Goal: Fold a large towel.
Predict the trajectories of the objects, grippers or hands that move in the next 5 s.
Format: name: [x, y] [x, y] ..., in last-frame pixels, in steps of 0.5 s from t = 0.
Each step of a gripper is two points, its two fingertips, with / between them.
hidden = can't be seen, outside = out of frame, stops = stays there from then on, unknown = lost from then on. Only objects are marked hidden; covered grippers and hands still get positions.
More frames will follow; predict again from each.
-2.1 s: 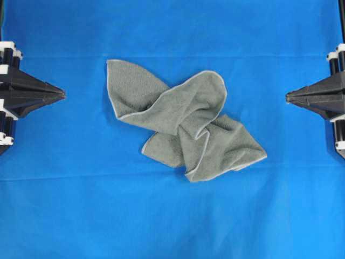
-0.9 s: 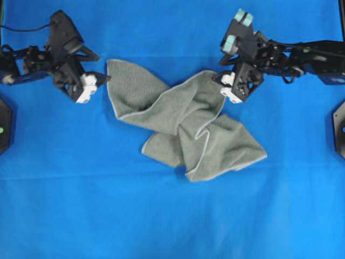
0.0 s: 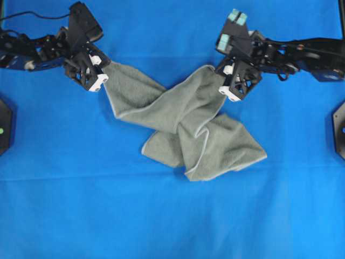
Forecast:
grey towel: [184, 119] [179, 100] [172, 46] [178, 19] hidden [170, 145] [182, 127] [190, 76] [191, 58] [190, 79] [189, 97]
robot's left gripper: [109, 59]/[112, 62] [87, 7]/[90, 11] outside outside outside outside outside/[24, 1] outside [93, 4]/[96, 7] [103, 90]/[106, 93] [105, 133]/[107, 135]
robot's right gripper: [215, 75]/[219, 66] [243, 44]/[248, 33] outside outside [326, 39]/[327, 17] [339, 115]/[332, 90] [306, 52]/[310, 31] outside [294, 10]/[305, 0] [283, 107]/[288, 98] [287, 137]/[291, 128]

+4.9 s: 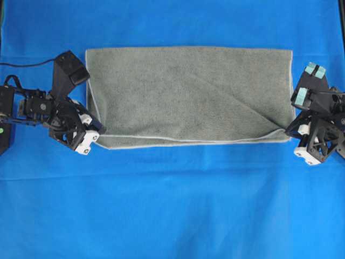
grey towel: [189, 97] [189, 97] [189, 98] [189, 98] [190, 97] [192, 93] [196, 84] [200, 75] [210, 99] [266, 102] [267, 111]
robot's left gripper: [105, 128]/[108, 131] [106, 134]/[112, 142] [98, 93]/[112, 115] [103, 45]/[116, 69] [109, 46]/[118, 66] [104, 56]/[105, 60] [96, 50]/[98, 56] [120, 124]/[121, 129] [210, 192]/[211, 199] [298, 217]/[300, 224] [267, 211]/[269, 217]
robot's right gripper: [285, 137]/[290, 128] [283, 142]/[292, 124] [270, 104]/[285, 74] [267, 59]/[288, 35] [261, 59]/[277, 37] [270, 44]/[276, 36] [283, 34]/[291, 24] [268, 9]/outside outside outside outside

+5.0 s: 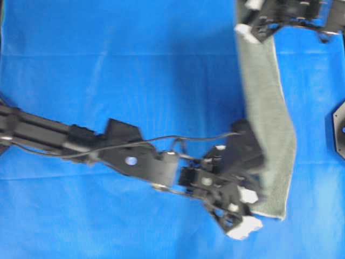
grey towel: [267, 111] [217, 119] [209, 120] [198, 119] [198, 119] [198, 119] [198, 119] [198, 119] [199, 112] [198, 95] [198, 117]
robot's left gripper: [265, 211]/[268, 217] [173, 207]/[176, 211] [168, 204]/[177, 223] [141, 178]/[153, 207] [135, 86]/[141, 116] [132, 19]/[145, 48] [142, 4]/[159, 25] [153, 16]/[165, 32] [158, 23]/[160, 26] outside [147, 64]/[148, 69]
robot's right gripper: outside [181, 6]/outside [175, 16]/outside [179, 10]/outside [226, 42]/[239, 6] [248, 34]/[267, 3] [236, 31]/[254, 8] [229, 34]/[244, 13] [232, 26]/[237, 18] outside [242, 62]/[247, 51]

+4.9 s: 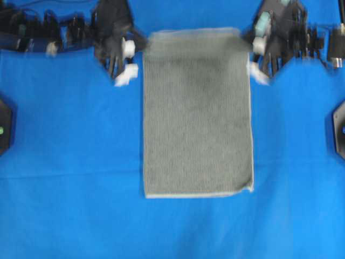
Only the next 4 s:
grey towel: [198, 111] [197, 137] [197, 142] stops
robot's left gripper: [148, 41]/[150, 46] [144, 137]/[144, 142] [149, 174]/[148, 180] [152, 170]/[146, 198] [145, 168]/[138, 200] [104, 129]/[93, 167] [45, 89]/[40, 125] [38, 84]/[38, 114] unknown
robot's right gripper: [241, 40]/[247, 29] [243, 125]/[245, 114] [240, 161]/[242, 150] [238, 175]/[242, 146] [243, 201]/[243, 166] [272, 160]/[272, 118] [311, 108]/[318, 69] [305, 92]/[320, 65] unknown

